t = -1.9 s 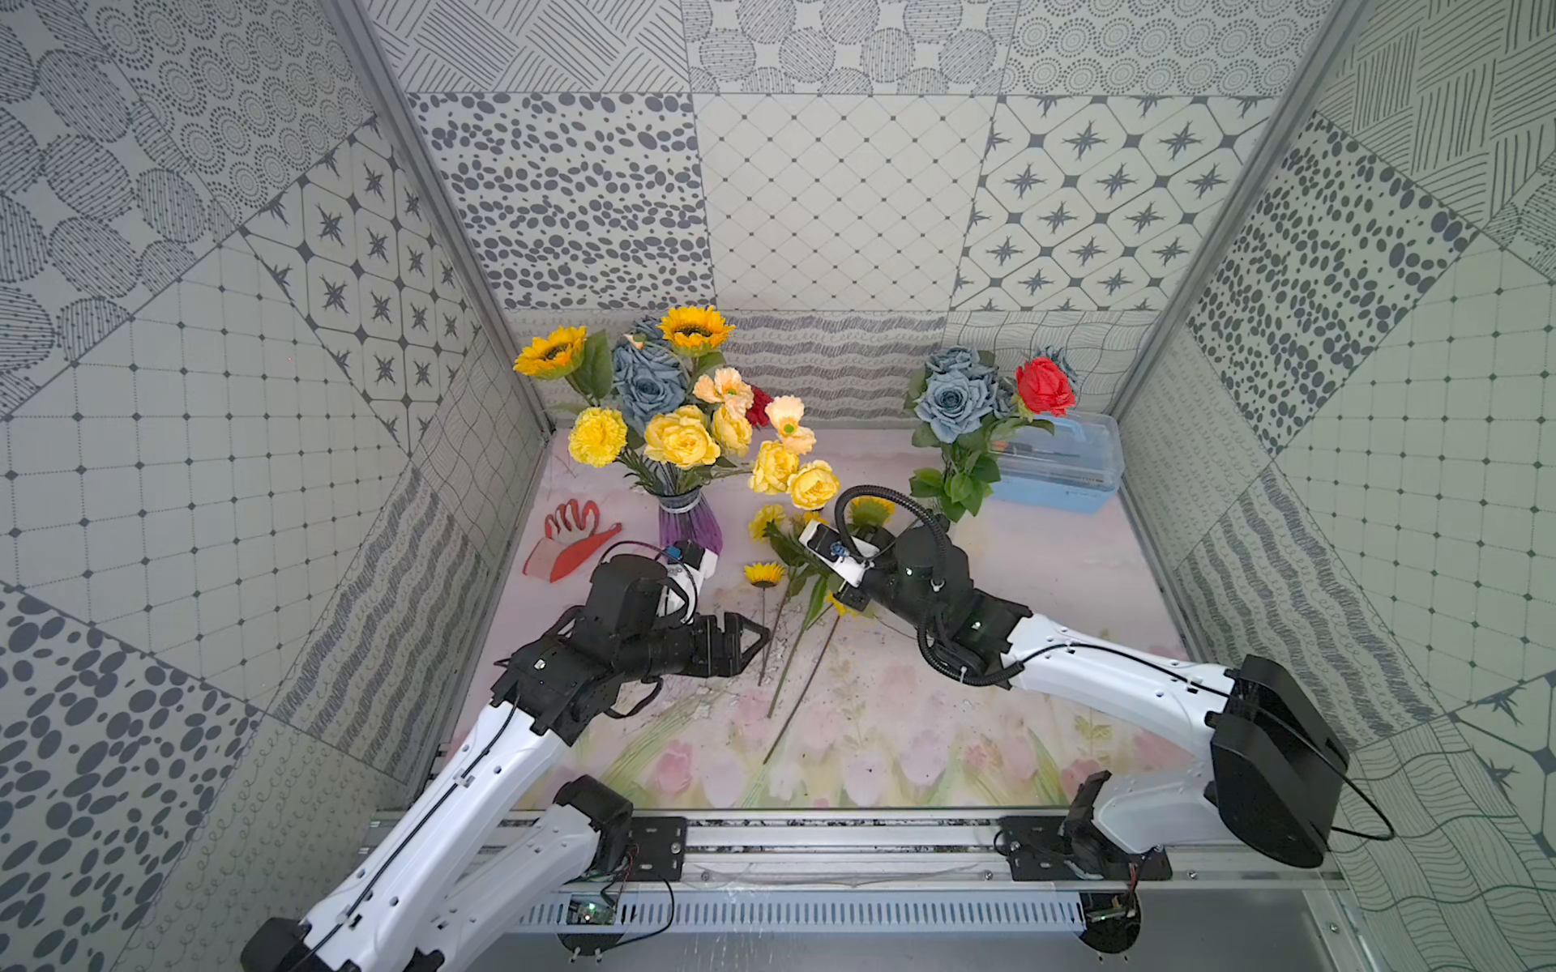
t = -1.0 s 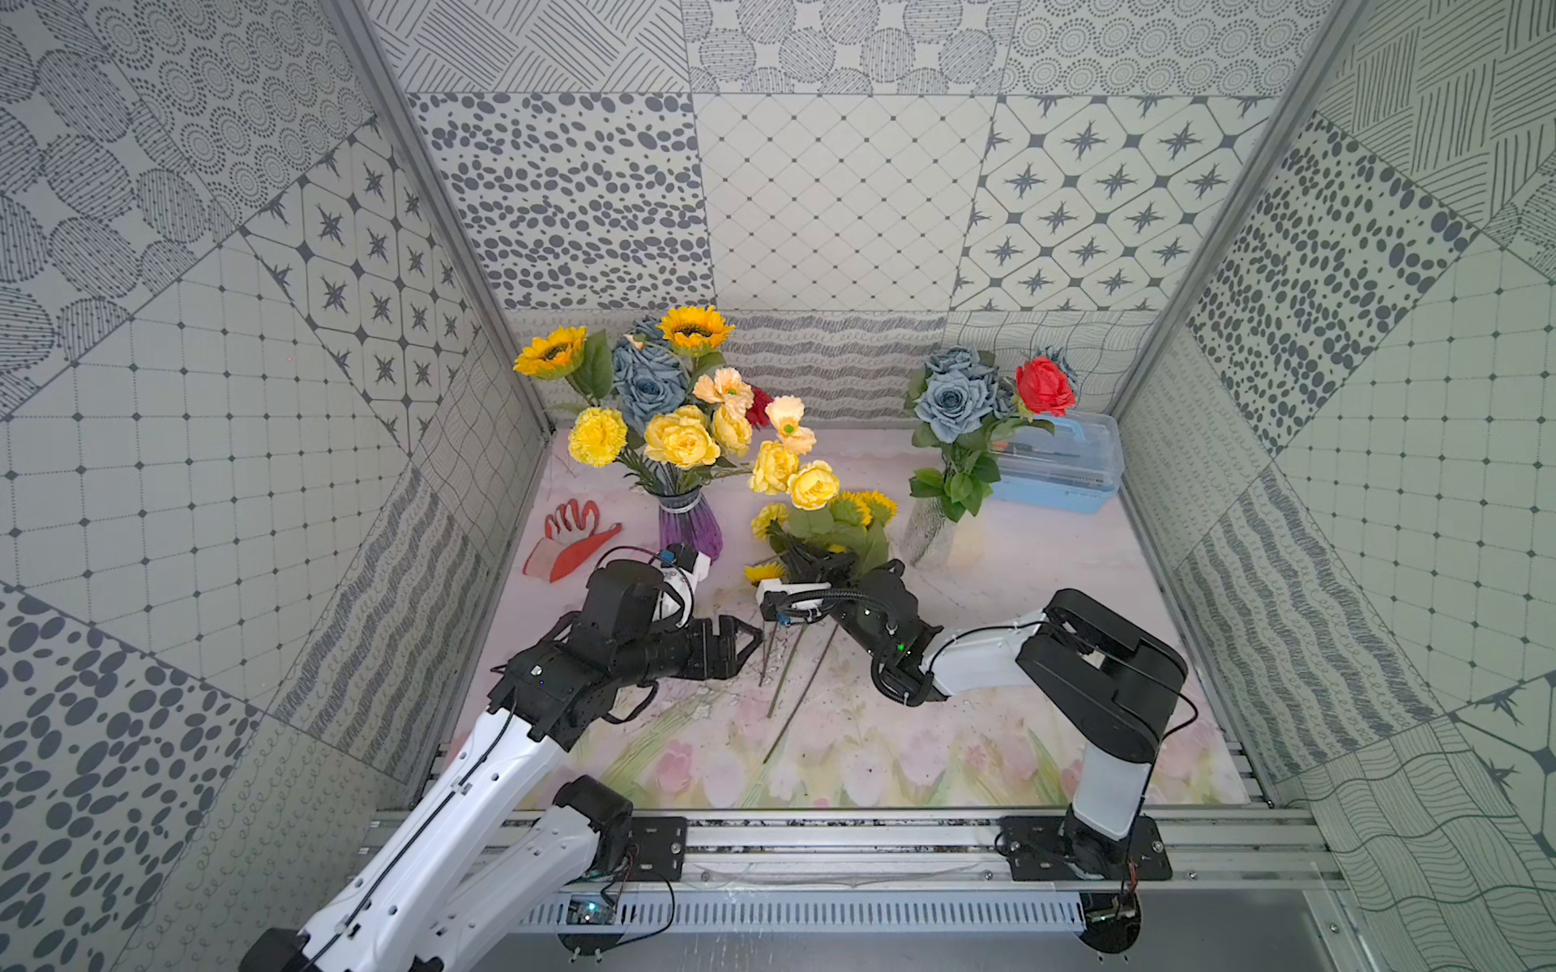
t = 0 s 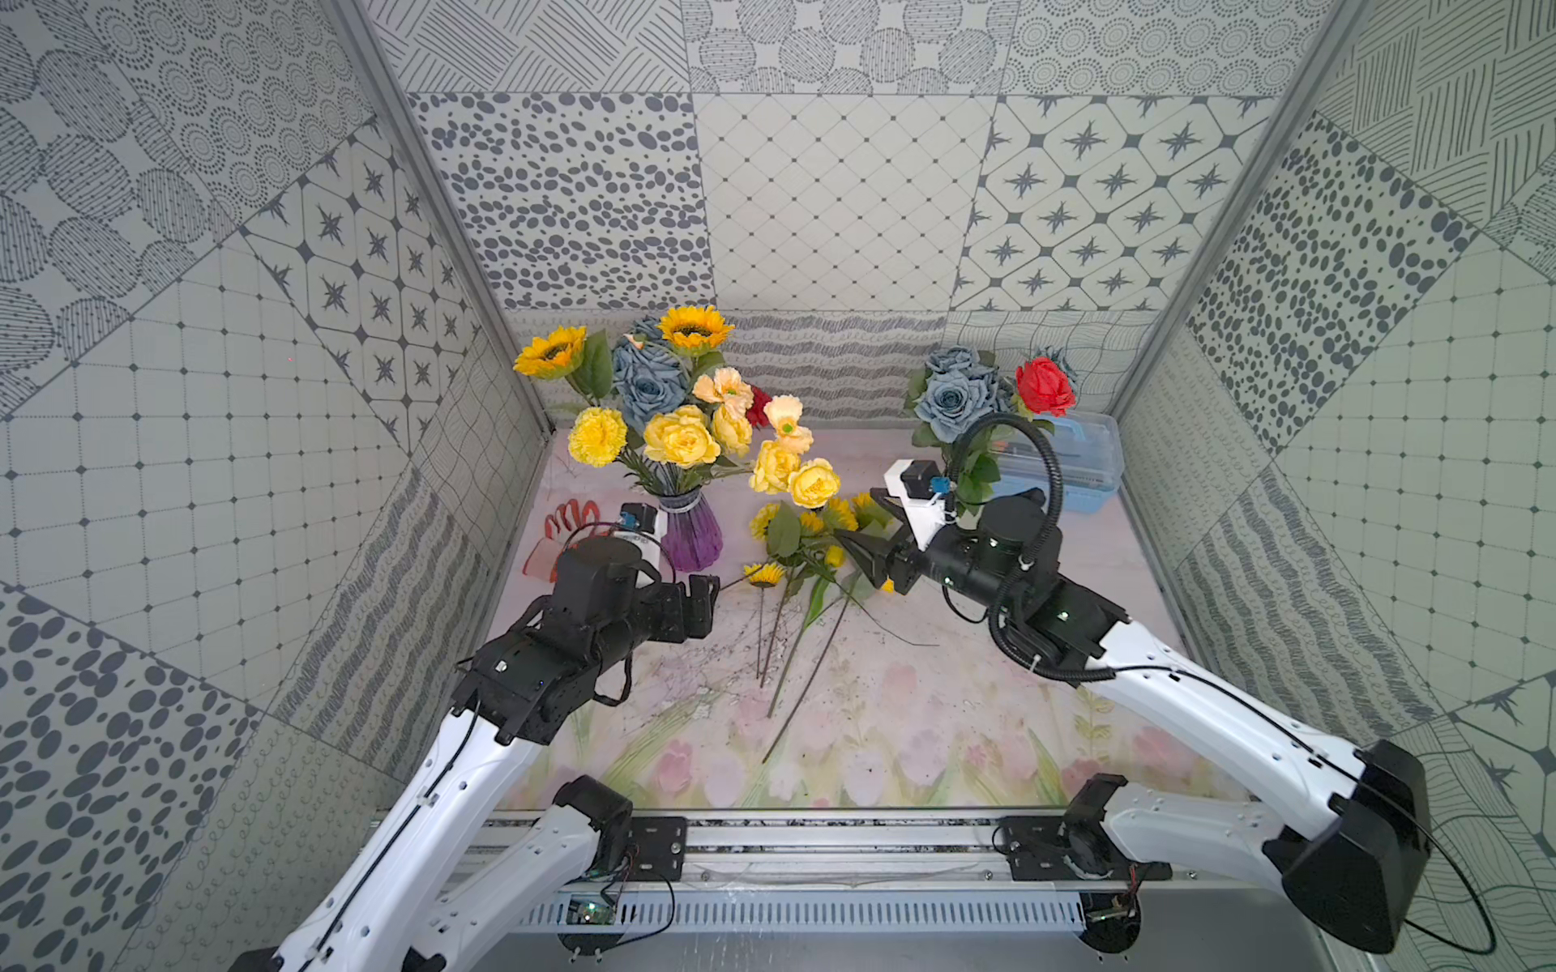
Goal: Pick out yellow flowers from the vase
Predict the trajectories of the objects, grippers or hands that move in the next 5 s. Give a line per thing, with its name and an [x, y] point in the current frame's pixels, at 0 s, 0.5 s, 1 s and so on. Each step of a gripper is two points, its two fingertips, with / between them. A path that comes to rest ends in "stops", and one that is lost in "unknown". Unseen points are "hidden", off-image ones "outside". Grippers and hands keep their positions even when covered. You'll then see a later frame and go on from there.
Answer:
yellow rose spray: [729, 459] [730, 457] [732, 450] [734, 444] [727, 436] [710, 422] [705, 427] [703, 431] [703, 431] [701, 420] [724, 401]
robot's left gripper: [654, 579]/[717, 583] [663, 499]/[728, 516] [677, 437]/[723, 452] [712, 434]/[714, 435] [703, 420]/[705, 421] [679, 385]/[681, 386] [689, 403]/[692, 404] [690, 414]/[691, 415] [692, 414]/[694, 414] [637, 432]/[702, 453] [591, 460]/[676, 483]
robot's right gripper: [835, 534]/[869, 496] [873, 577]/[895, 552] [878, 575]/[896, 550] [879, 574]/[896, 550] [872, 575]/[889, 550] [814, 550]/[832, 511] [732, 541]/[755, 496] [718, 477]/[751, 434] [706, 454]/[724, 431] [694, 433]/[696, 429] [686, 402]/[688, 398]

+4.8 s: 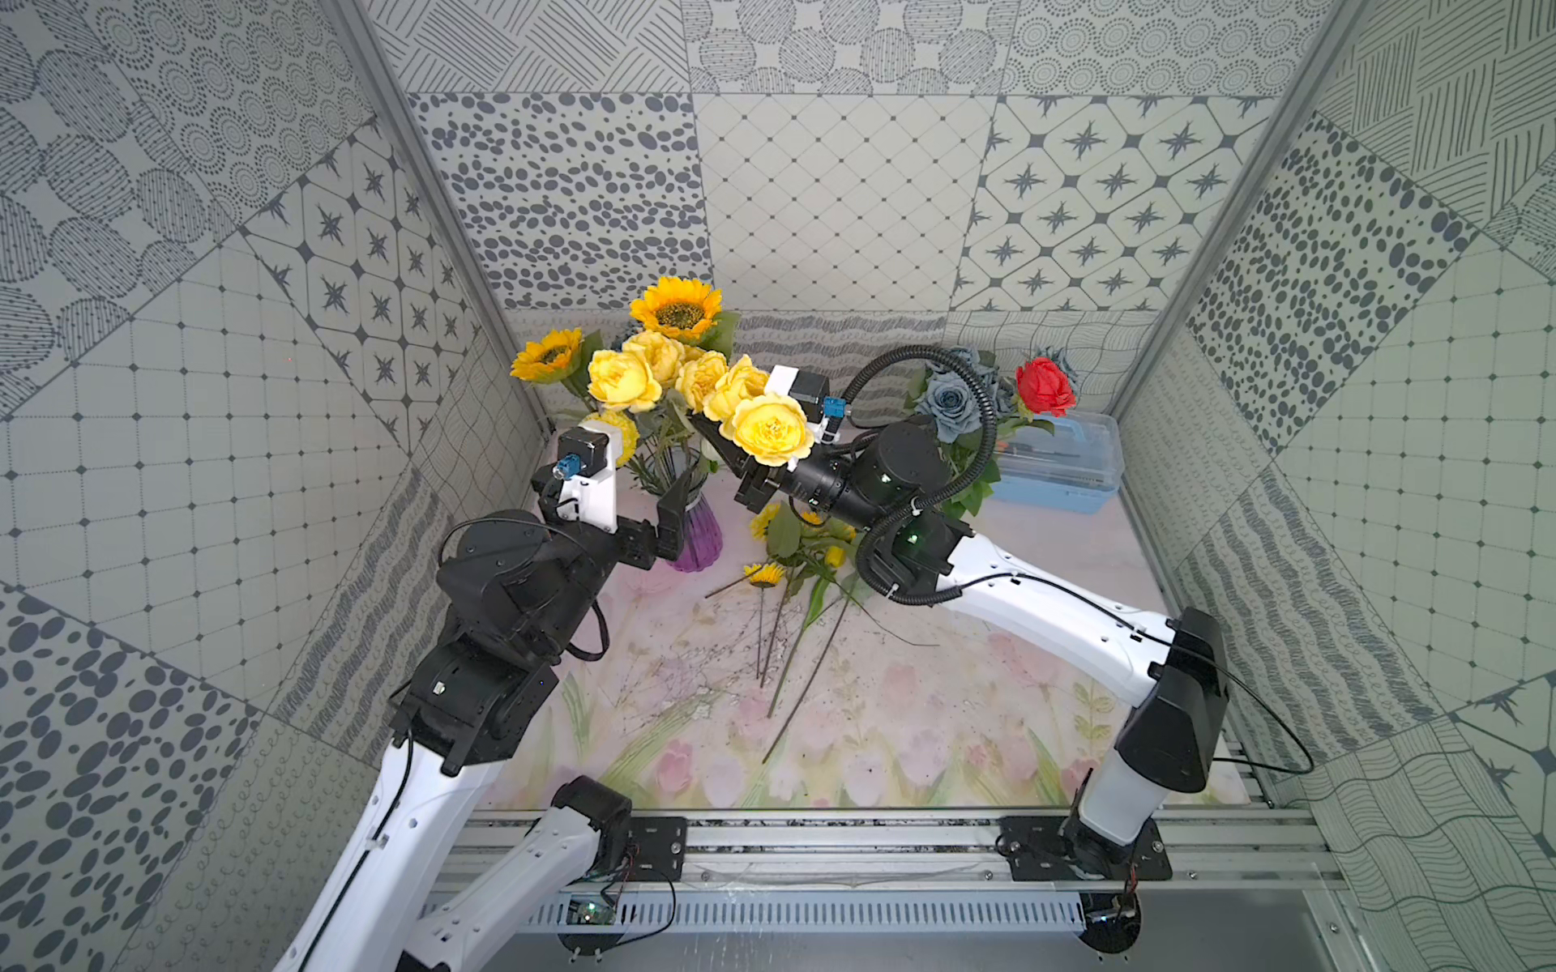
yellow rose spray: [698, 408] [777, 387] [844, 385] [887, 395] [980, 410] [932, 454] [872, 504] [847, 518] [835, 511] [823, 551] [822, 554]
large sunflower: [681, 355] [699, 406] [702, 446] [698, 468] stops
robot's left gripper: [604, 448]/[687, 472] [596, 475]/[678, 497] [618, 478]/[696, 500] [627, 482]/[703, 505] [650, 495]/[720, 521] [693, 572]/[747, 604] [637, 588]/[704, 606] [617, 591]/[688, 606] [609, 587]/[682, 604] [615, 563]/[688, 583] [643, 486]/[715, 515]
robot's right gripper: [687, 413]/[689, 409] [704, 404]/[706, 400] [818, 380]/[820, 374] [828, 410]/[830, 405] [949, 415]/[951, 411] [922, 447]/[926, 444] [863, 513]/[865, 512] [853, 503]/[856, 503] [837, 492]/[849, 492] [830, 468]/[854, 463] [870, 498]/[896, 489]

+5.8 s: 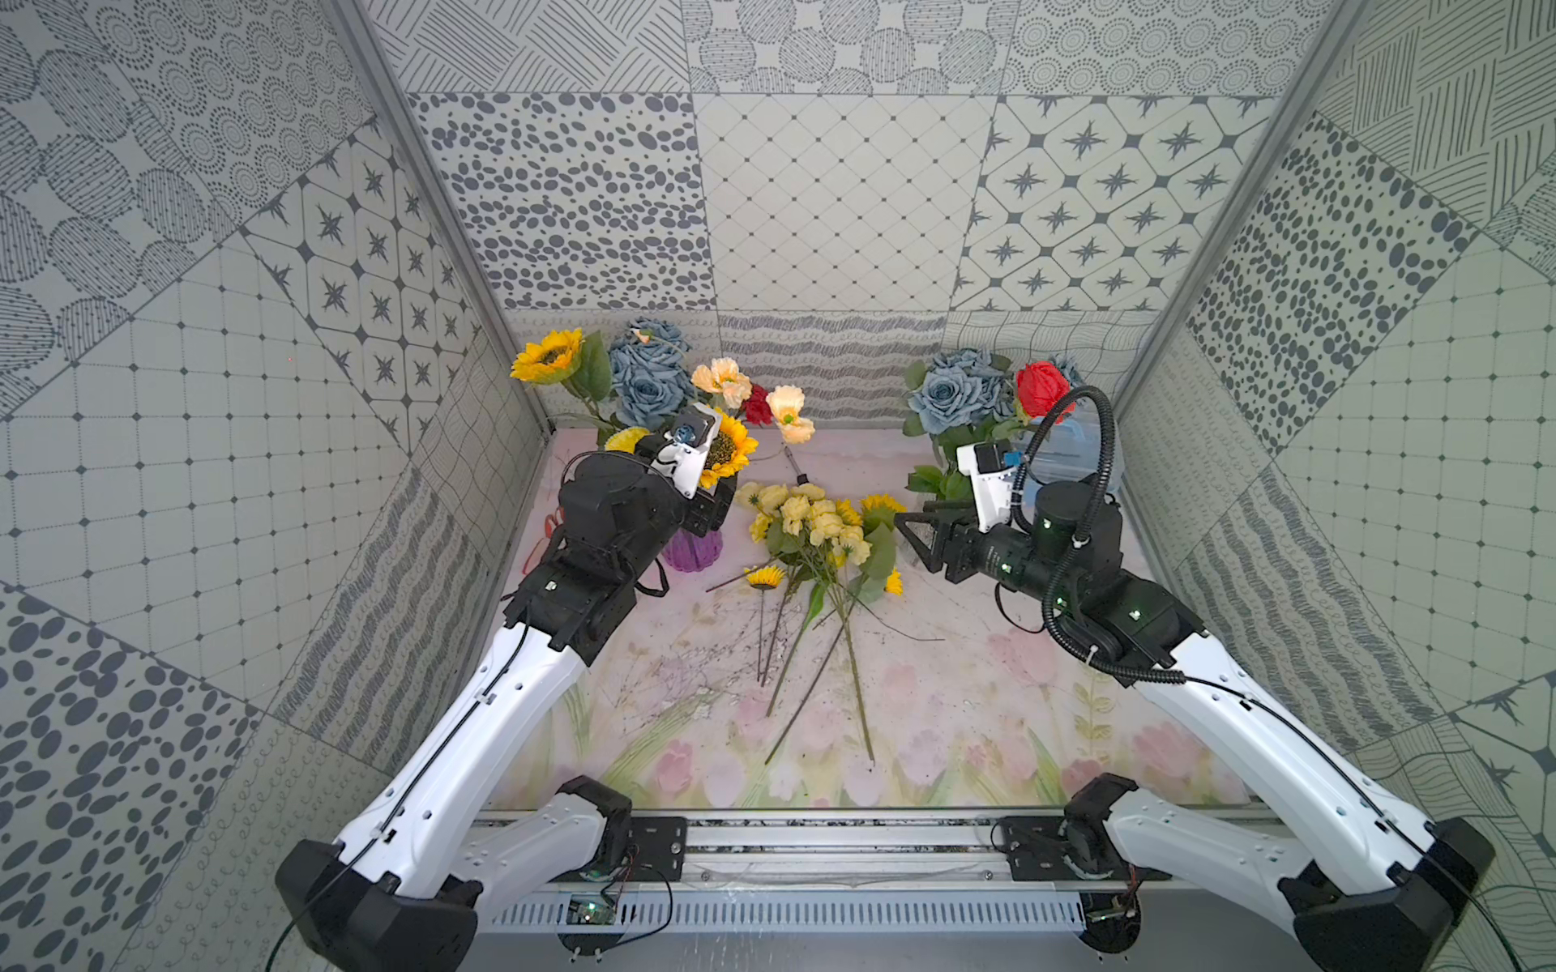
large sunflower: [710, 464] [694, 445] [652, 457] [606, 474] [715, 503] [751, 498] [811, 483] [878, 495] [854, 537] [821, 553] [782, 587]
robot's left gripper: [688, 433]/[739, 462] [683, 411]/[727, 438] [622, 366]/[678, 398] [612, 395]/[663, 433] [719, 460]/[750, 477] [742, 446]/[766, 457] [696, 440]/[747, 457] [619, 480]/[695, 484] [581, 518]/[660, 516] [584, 543]/[657, 535] [586, 504]/[654, 491]
robot's right gripper: [895, 518]/[923, 508] [890, 520]/[916, 508] [865, 514]/[888, 496] [830, 554]/[842, 519] [769, 612]/[773, 565] [750, 597]/[752, 584] [800, 564]/[801, 561] [878, 585]/[880, 583] [853, 592]/[856, 591] [836, 584]/[845, 582] [832, 576]/[856, 570]

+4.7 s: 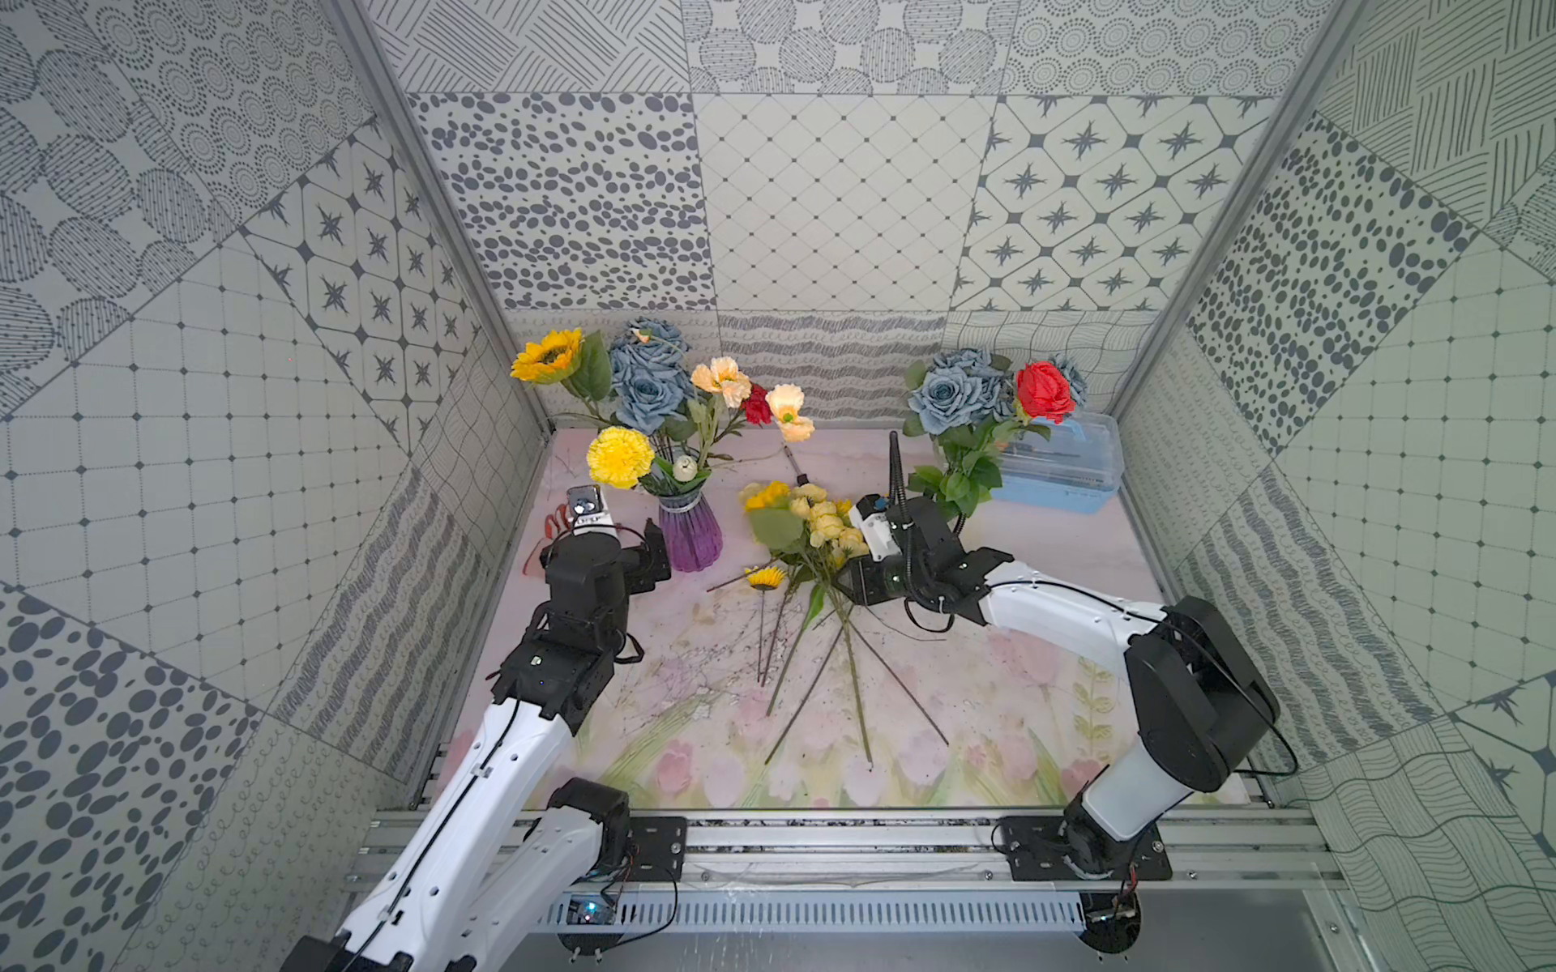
large sunflower: [810, 559] [773, 595] stops
yellow carnation: [635, 471] [635, 471] [635, 471] [629, 461] [615, 442] [595, 420] [674, 484] [694, 488] [724, 487] [790, 486] [857, 514]
robot's left gripper: [577, 535]/[648, 523] [598, 491]/[664, 482] [613, 464]/[676, 460] [613, 451]/[654, 451] [594, 419]/[630, 420] [566, 381]/[609, 391] [667, 446]/[692, 456] [690, 461]/[707, 466] [695, 446]/[712, 449] [642, 442]/[697, 441] [555, 437]/[620, 420]
robot's right gripper: [832, 581]/[851, 577] [833, 576]/[857, 569] [837, 584]/[862, 577] [841, 582]/[866, 575] [839, 580]/[862, 571] [799, 558]/[812, 533] [751, 577]/[754, 534] [713, 582]/[718, 540] [707, 568]/[707, 565] [813, 523]/[814, 520] [865, 570]/[868, 569]

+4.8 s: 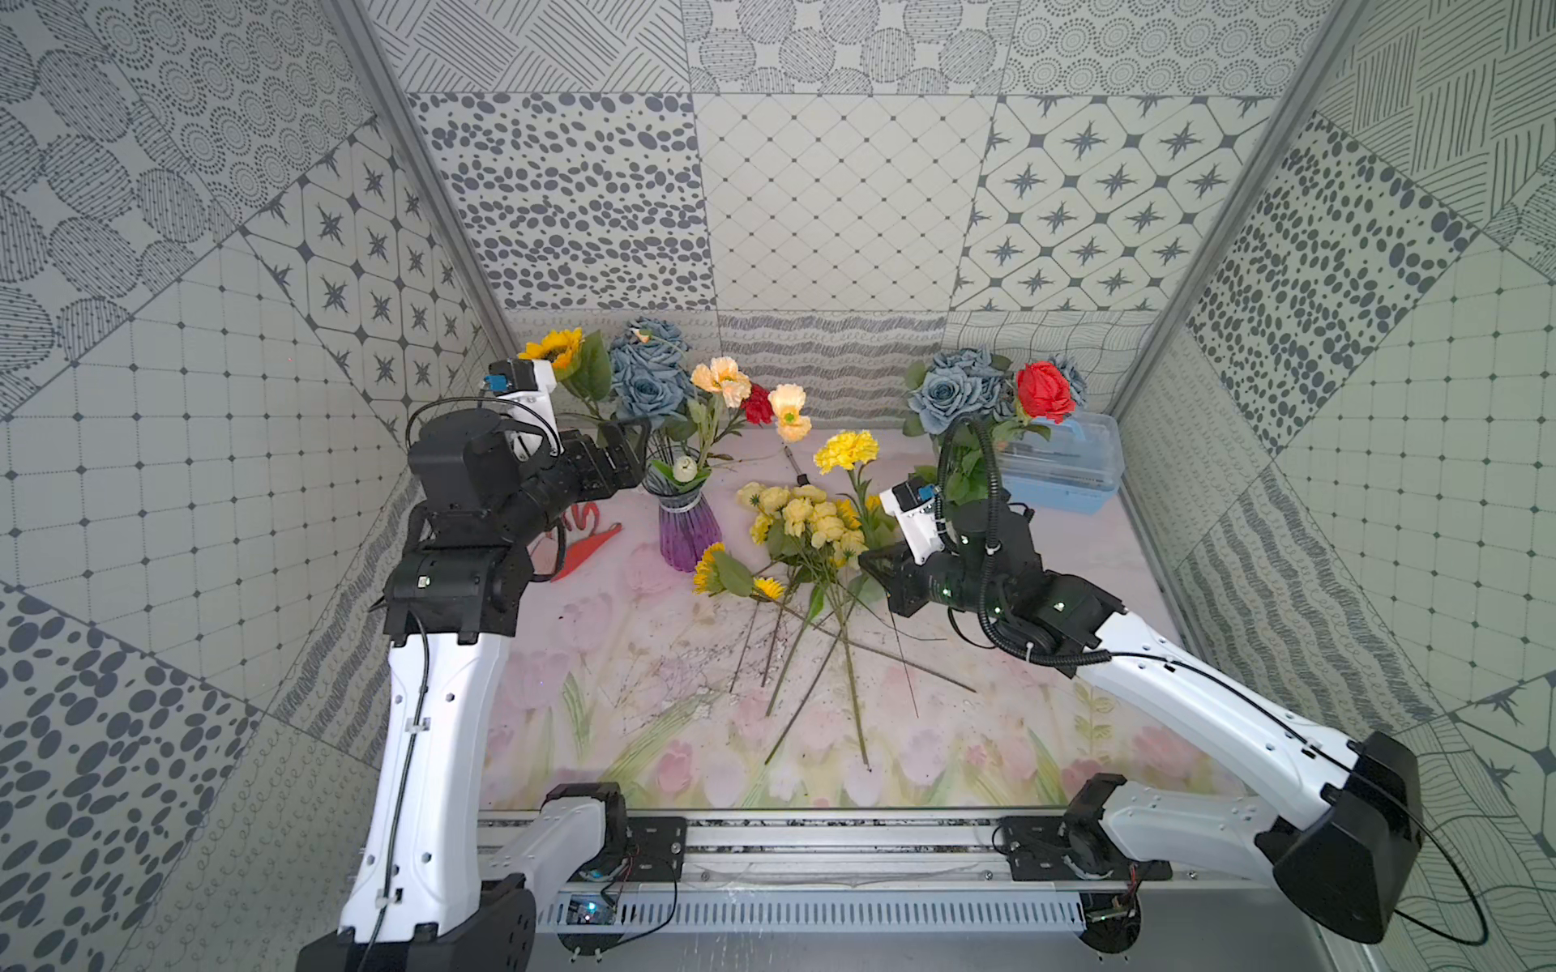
yellow carnation: [858, 501] [855, 527] [856, 534] stops
sunflower with broad leaves: [579, 384] [579, 384] [579, 384] [568, 376] [541, 357] [514, 338] [554, 465] [572, 429] [560, 403] [560, 403] [566, 391]
robot's left gripper: [582, 434]/[647, 422] [516, 448]/[579, 426] [540, 420]/[593, 406] [562, 389]/[605, 382] [569, 367]/[599, 366] [526, 315]/[559, 319] [488, 307]/[550, 323] [542, 466]/[607, 455] [566, 474]/[626, 462] [568, 437]/[623, 425] [582, 405]/[609, 399]
robot's right gripper: [860, 559]/[863, 558] [855, 572]/[858, 572] [841, 578]/[854, 577] [832, 562]/[858, 558] [830, 560]/[859, 554] [832, 546]/[862, 536] [820, 551]/[845, 529] [818, 564]/[842, 540] [814, 575]/[838, 552] stops

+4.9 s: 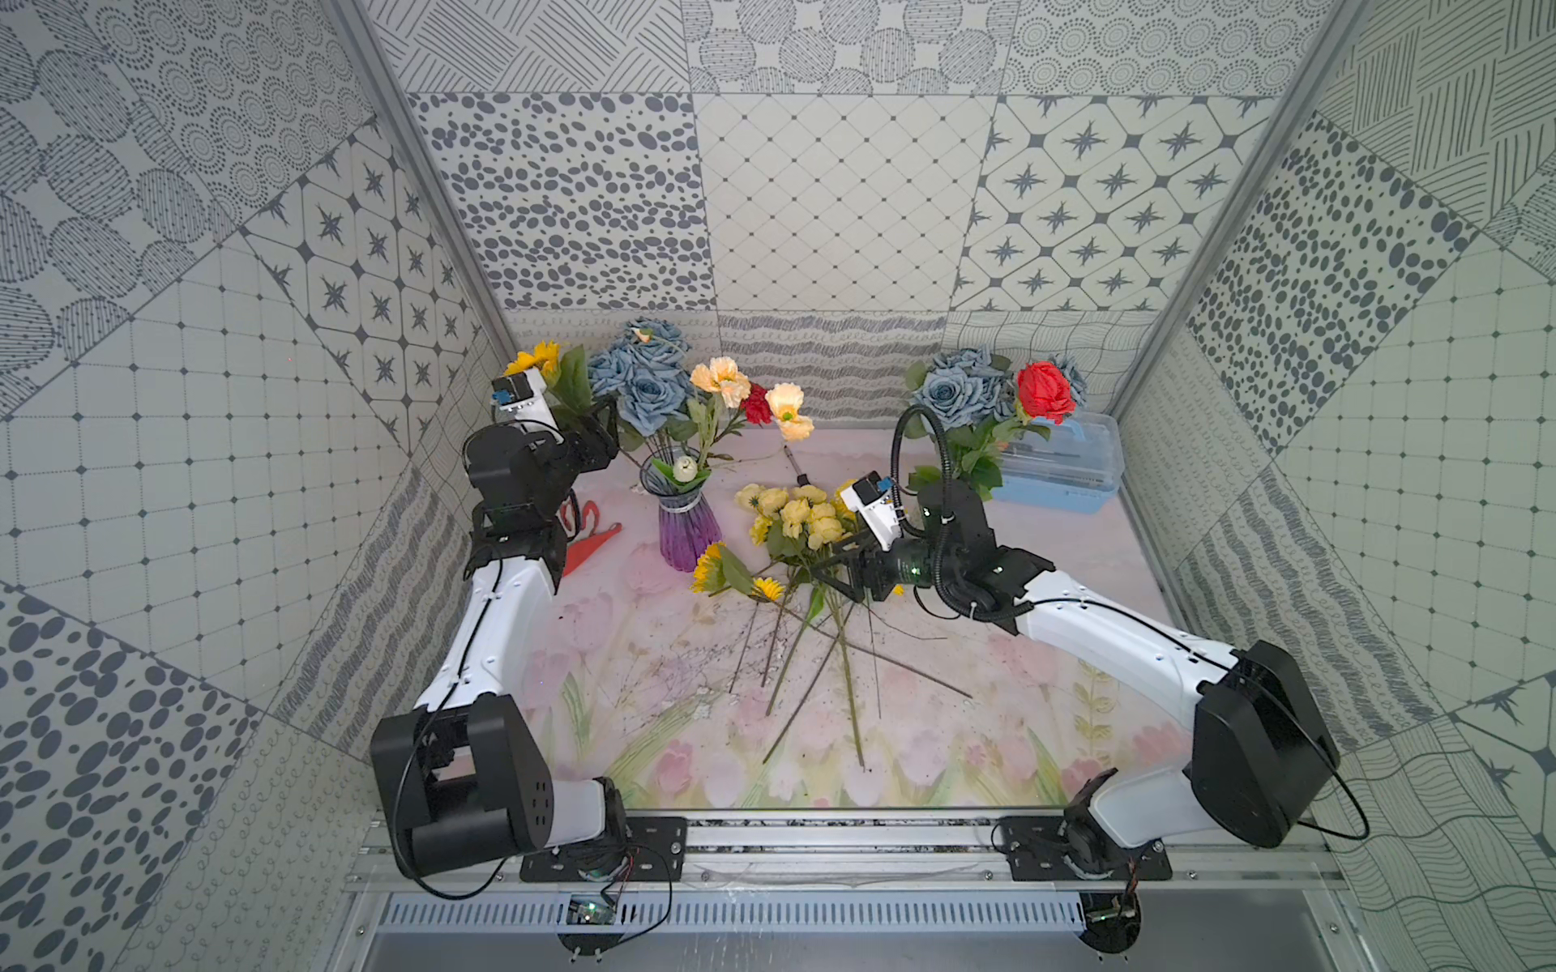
sunflower with broad leaves: [567, 396] [562, 369] [489, 296] [537, 382] [591, 464] [642, 468] [710, 469] [843, 486] [844, 518] [846, 532] [846, 532]
robot's left gripper: [580, 409]/[614, 401] [575, 379]/[593, 377] [514, 304]/[540, 307] [555, 370]/[575, 373] [603, 445]/[614, 444] [657, 450]/[665, 450] [651, 447]/[688, 445] [618, 479]/[675, 470] [616, 536]/[676, 526] [617, 549]/[678, 538] [611, 571]/[669, 564]
robot's right gripper: [811, 572]/[831, 551] [811, 568]/[831, 549] [802, 547]/[817, 523] [750, 568]/[756, 524] [668, 589]/[670, 542] [644, 594]/[647, 557] [687, 577]/[688, 575] [853, 550]/[855, 549] [837, 579]/[844, 578] [855, 560]/[890, 553] [985, 577]/[1031, 581]

